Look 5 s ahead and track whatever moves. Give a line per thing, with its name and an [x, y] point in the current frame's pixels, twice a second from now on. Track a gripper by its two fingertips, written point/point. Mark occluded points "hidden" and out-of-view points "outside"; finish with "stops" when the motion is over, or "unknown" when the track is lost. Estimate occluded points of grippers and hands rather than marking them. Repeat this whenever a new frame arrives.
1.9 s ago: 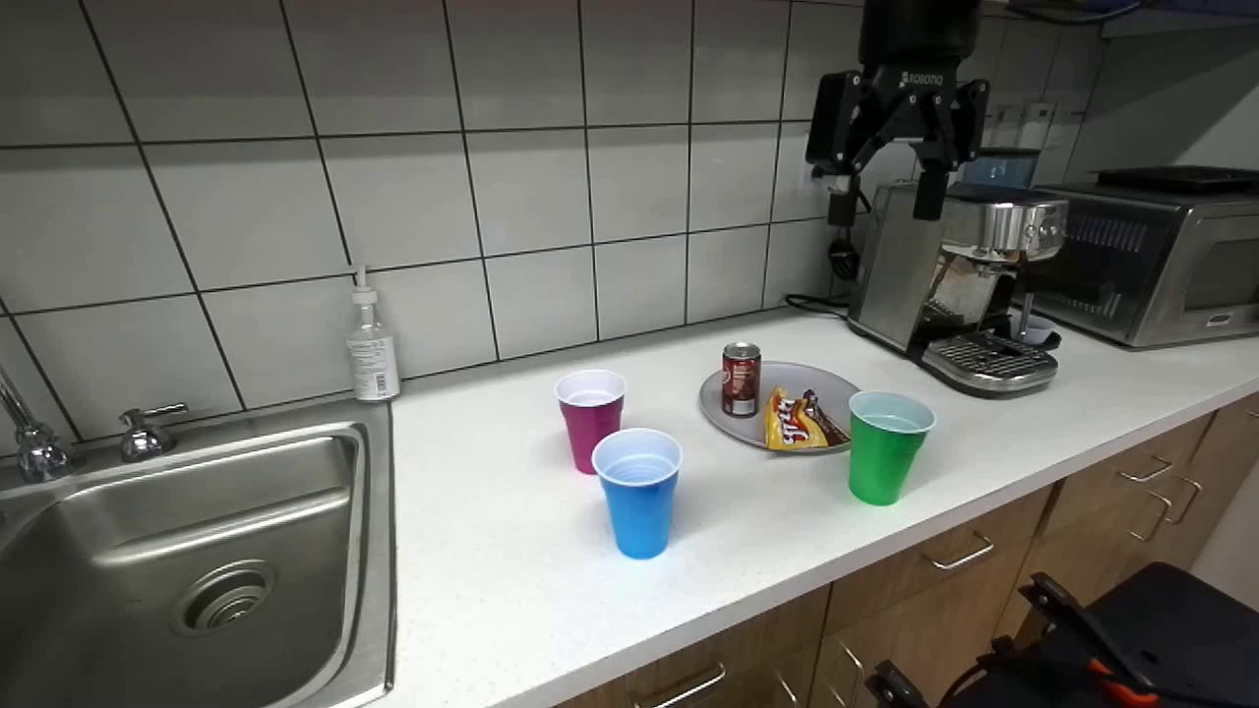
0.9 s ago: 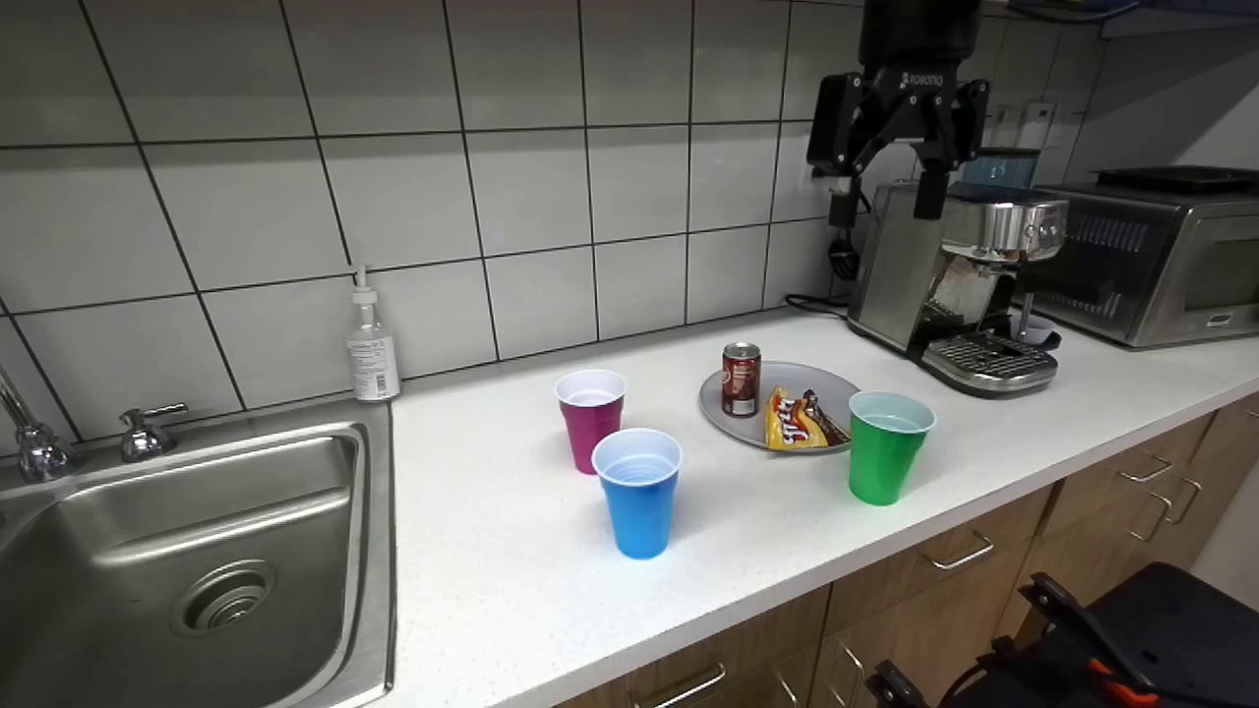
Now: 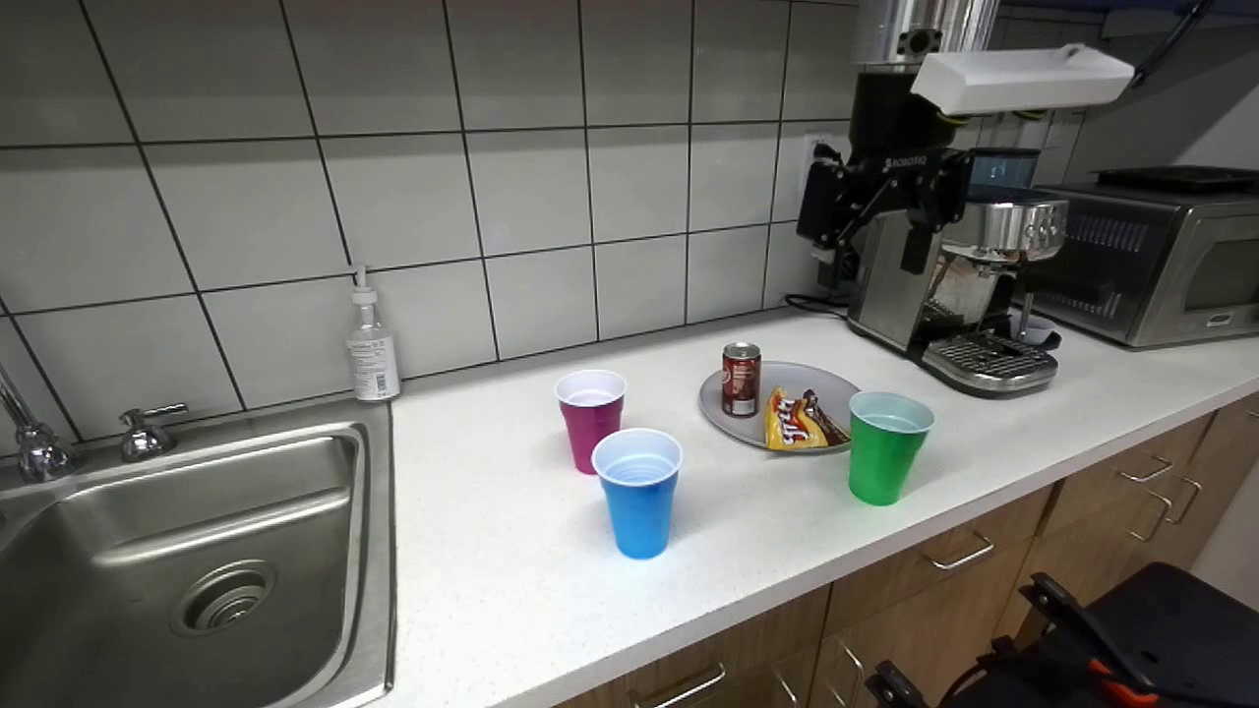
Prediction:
gripper: [906, 270]/[833, 287] [899, 300]/[823, 315] [879, 329]/[804, 343] [854, 339]/[781, 352] [834, 341]/[763, 352] [829, 339]/[759, 351] [829, 350]/[760, 361] [828, 368]/[760, 378] [810, 368]/[746, 378] [792, 366]/[731, 375] [775, 367]/[717, 375]

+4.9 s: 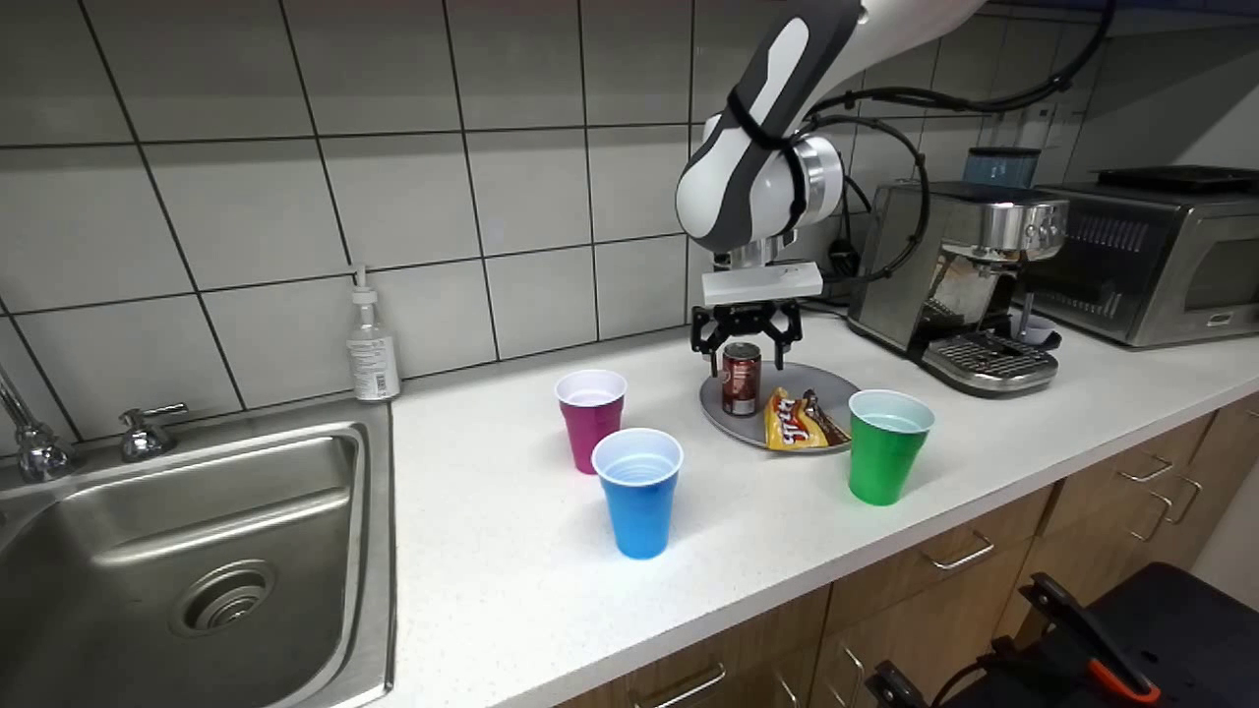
red soda can: [740, 380] [740, 380] [740, 380] [736, 379] [733, 378] [729, 377] [719, 371] [707, 367] [689, 373] [672, 378] [664, 382]
gripper: [776, 367]/[718, 375] [771, 364]/[713, 372] [764, 364]/[711, 371] [761, 366]/[724, 371] [753, 368]/[716, 373] [749, 366]/[712, 371] [741, 357]/[704, 362] [727, 357]/[689, 362] [707, 361]/[669, 367] [692, 366]/[654, 371] [682, 370]/[645, 376]

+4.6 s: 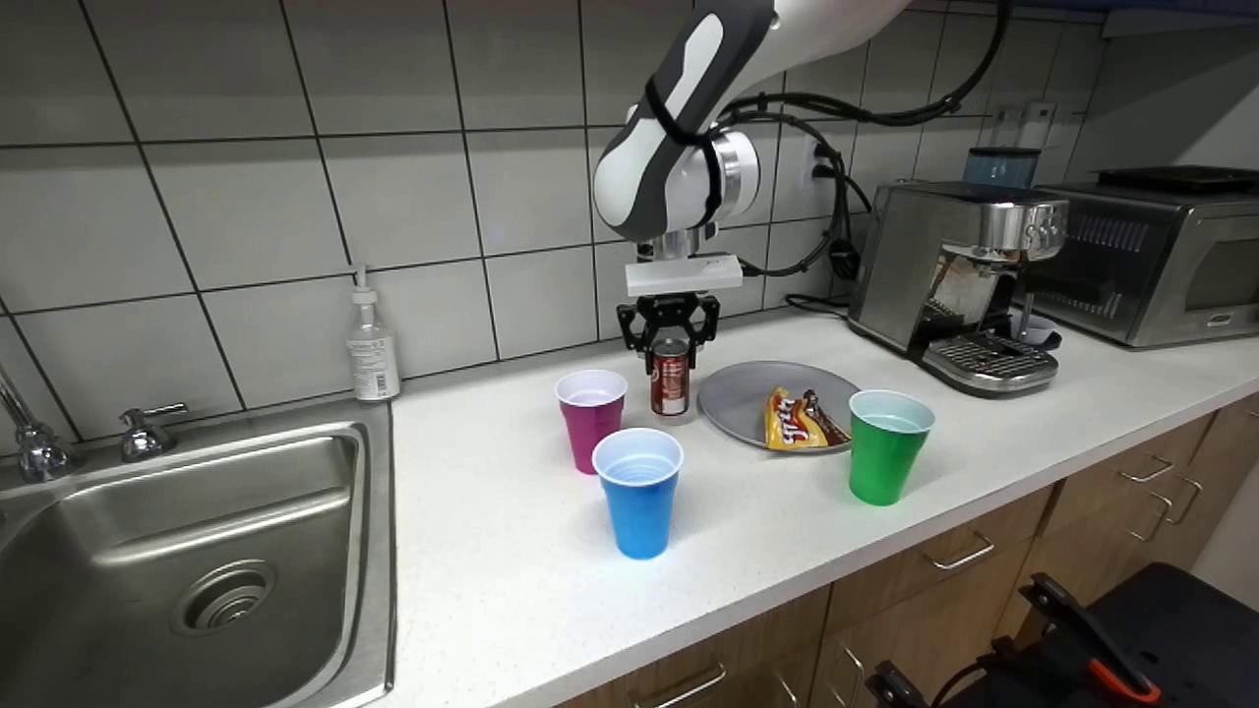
gripper: [689, 367]/[651, 373] [681, 371]/[644, 377] [680, 373]/[640, 379] [684, 358]/[628, 365] [696, 344]/[641, 349] [728, 342]/[672, 346] [760, 353]/[704, 357] [781, 368]/[724, 373] [797, 374]/[738, 380] [813, 379]/[753, 384] [829, 384]/[766, 387]

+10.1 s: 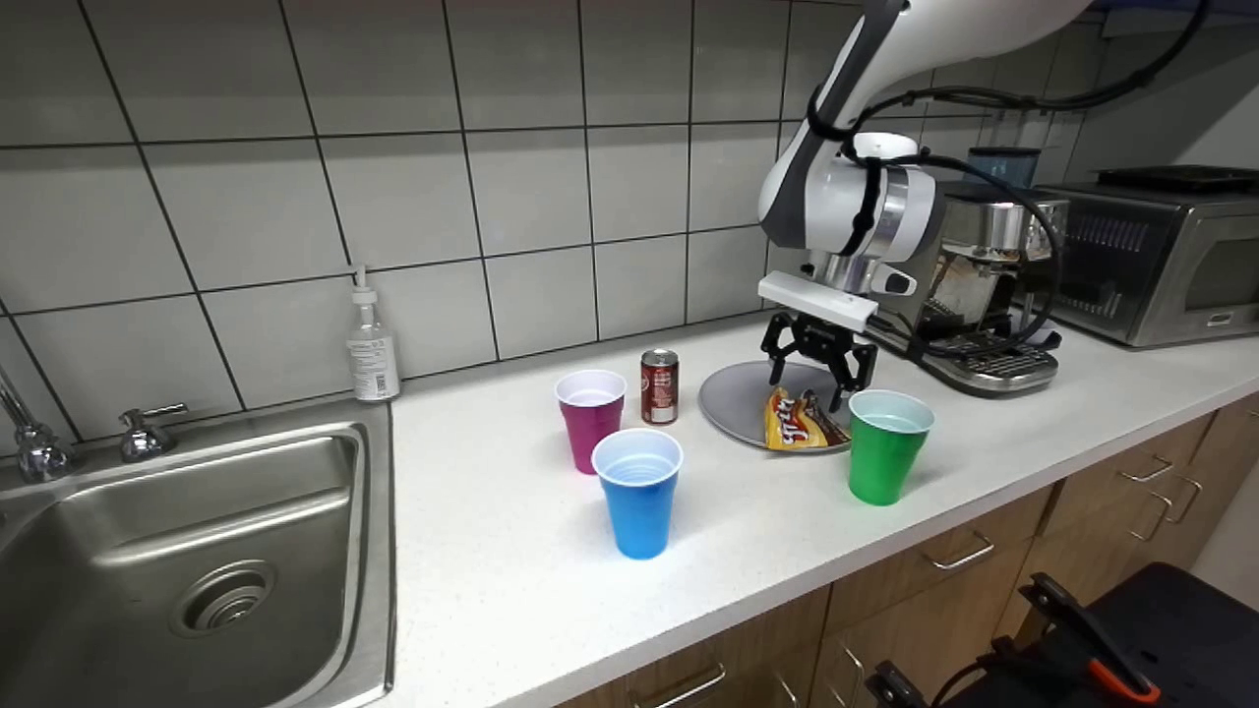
yellow and brown candy packet: [801, 423] [801, 423] [801, 423] [802, 423] [808, 426] [814, 429] [812, 427] [809, 416] [826, 399] [847, 385] [874, 377]
gripper: [833, 410]/[777, 386] [835, 410]/[779, 386] [835, 411]/[779, 387] [836, 414]/[780, 390] [826, 416]/[786, 398] [807, 412]/[801, 409] [804, 409]/[804, 408] [804, 394]/[803, 394] [817, 375]/[817, 375] [844, 364]/[843, 364] [872, 358]/[872, 358]

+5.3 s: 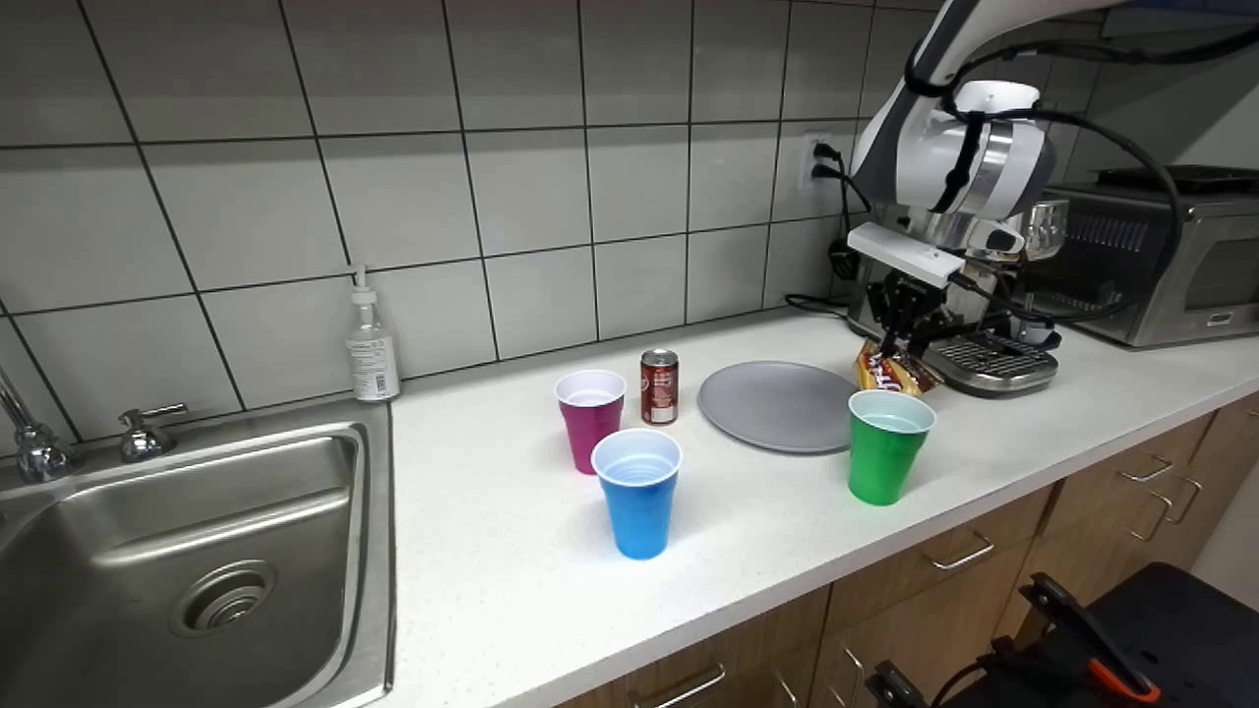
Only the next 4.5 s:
yellow and brown candy packet: [891, 374] [914, 382] [929, 389] [932, 399] stops
gripper: [888, 356]/[888, 356] [909, 363]/[909, 363] [922, 374]/[922, 374] [926, 382]/[925, 381] [936, 385]/[914, 375] [953, 377]/[901, 355] [959, 365]/[899, 344] [953, 359]/[889, 340] [935, 355]/[867, 338] [919, 356]/[848, 340]

